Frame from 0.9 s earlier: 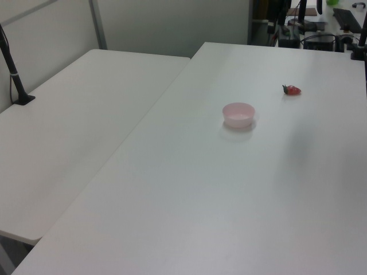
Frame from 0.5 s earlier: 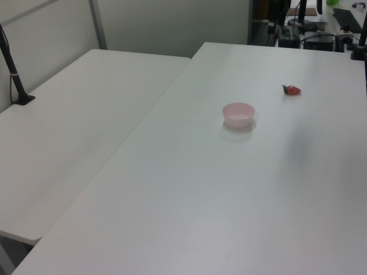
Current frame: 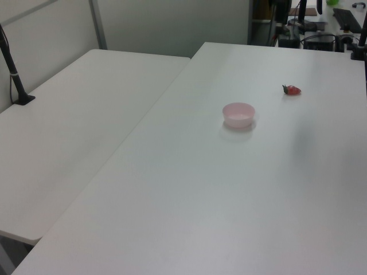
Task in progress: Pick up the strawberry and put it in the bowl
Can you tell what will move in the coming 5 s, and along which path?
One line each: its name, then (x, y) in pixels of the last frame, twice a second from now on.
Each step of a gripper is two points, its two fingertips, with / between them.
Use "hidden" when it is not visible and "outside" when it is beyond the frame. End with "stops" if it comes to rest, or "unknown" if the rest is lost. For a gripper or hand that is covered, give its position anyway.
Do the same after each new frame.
red strawberry: (292, 90) (292, 90) (292, 90) (292, 90) (290, 92) (274, 86) (248, 98) (238, 108) (238, 115) stops
robot gripper: (278, 34)/(285, 24) (304, 40)/(303, 32) (306, 73)/(305, 64) (296, 92)/(297, 84) (288, 96)/(290, 91) (269, 89)/(273, 85) (241, 101)/(247, 97) (232, 108)/(240, 104) (234, 88)/(249, 81) (269, 43)/(287, 35) (279, 36)/(293, 28)

